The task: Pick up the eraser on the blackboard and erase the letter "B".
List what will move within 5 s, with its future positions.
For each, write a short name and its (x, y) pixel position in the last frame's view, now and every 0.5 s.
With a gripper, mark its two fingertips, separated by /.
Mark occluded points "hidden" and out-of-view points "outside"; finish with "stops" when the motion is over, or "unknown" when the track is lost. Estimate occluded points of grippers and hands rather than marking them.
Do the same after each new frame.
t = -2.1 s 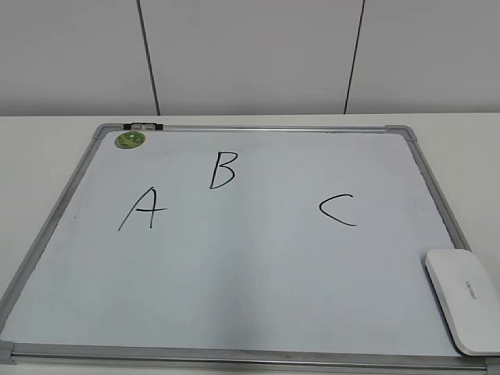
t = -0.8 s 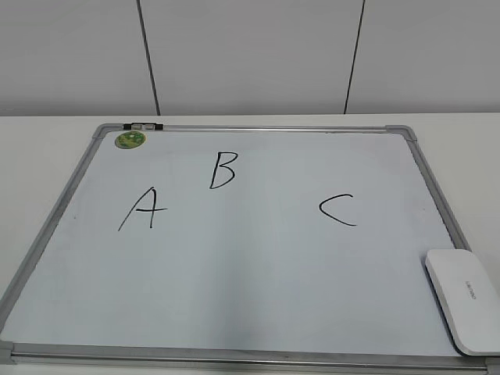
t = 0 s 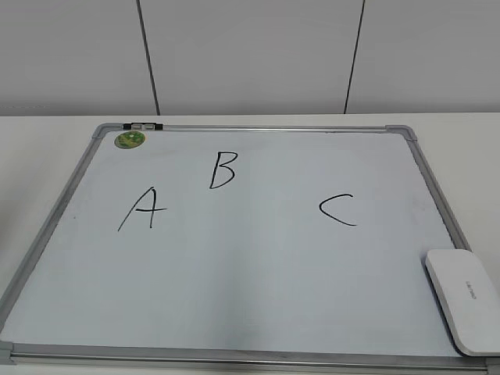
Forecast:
left gripper: outside outside outside (18, 196)/(51, 196) (24, 201)/(53, 201) (30, 206)/(55, 205) (35, 212)/(56, 211) (41, 217)/(57, 215) (51, 220)/(57, 217) stops

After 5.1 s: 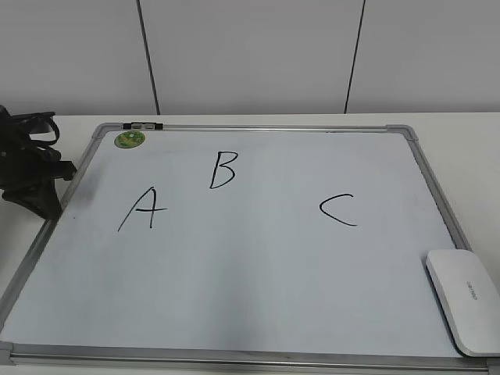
right gripper: outside outside outside (491, 305)/(498, 304) (463, 306)/(498, 302) (452, 297)/(498, 292) (451, 293)/(498, 289) (451, 294)/(498, 290) (451, 295)/(498, 290) (451, 298)/(498, 293) (451, 300)/(498, 296)

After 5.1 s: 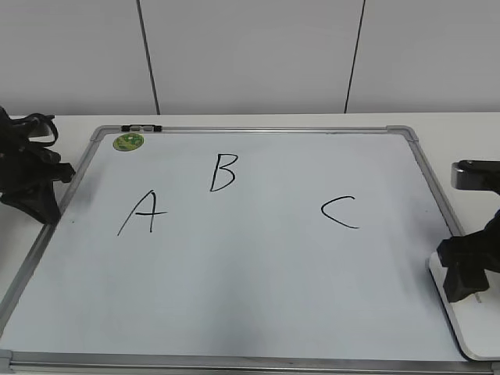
white board eraser: (470, 305) (470, 305) (470, 305) (469, 303) (464, 254) (458, 205) (414, 179) (348, 166) (282, 152) (263, 154) (254, 159)
right gripper: (452, 301)/(498, 296) (450, 306)/(498, 301) (448, 316)/(498, 312) (447, 314)/(498, 310) (440, 265)/(498, 259) (433, 216)/(498, 207) (389, 188)/(454, 178) (325, 172)/(381, 161) (261, 156)/(309, 144) (243, 158)/(288, 145) (234, 162)/(277, 149)

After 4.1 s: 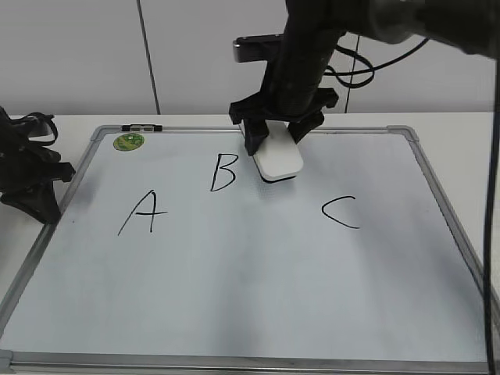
white board eraser: (271, 150) (262, 155) (253, 159) (243, 164) (225, 175) (207, 185) (221, 179) (256, 164) (269, 159) (271, 158) (273, 158)
right gripper: (251, 154)/(298, 141) (242, 158)/(286, 146) (233, 163)/(275, 150) (224, 167)/(264, 155) (205, 180)/(246, 164) (186, 194)/(227, 174) (200, 187)/(241, 167) (236, 171)/(276, 153) (249, 165)/(289, 148) (251, 165)/(291, 147) (254, 165)/(294, 146)

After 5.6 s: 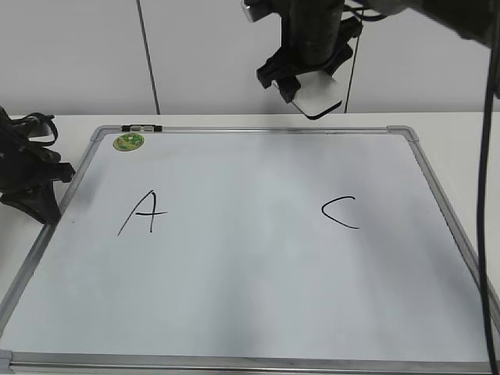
white board eraser: (309, 90) (375, 26) (452, 115) (458, 177) (442, 195) (431, 206) stops
left gripper: (48, 223)/(56, 221) (48, 223)/(56, 221) (48, 223)/(56, 221) (48, 223)/(56, 221) (48, 223)/(56, 221) (48, 223)/(56, 221) (48, 223)/(56, 221) (43, 215)/(62, 212) (26, 155)/(56, 152) (0, 80)/(27, 74) outside
right gripper: (287, 101)/(331, 77) (347, 36)/(404, 10) (423, 122)/(487, 109) (428, 179)/(488, 174) (417, 198)/(472, 194) (408, 210)/(462, 207) (409, 190)/(464, 188) (416, 164)/(468, 161) (433, 139)/(487, 137) (459, 116)/(498, 116) outside

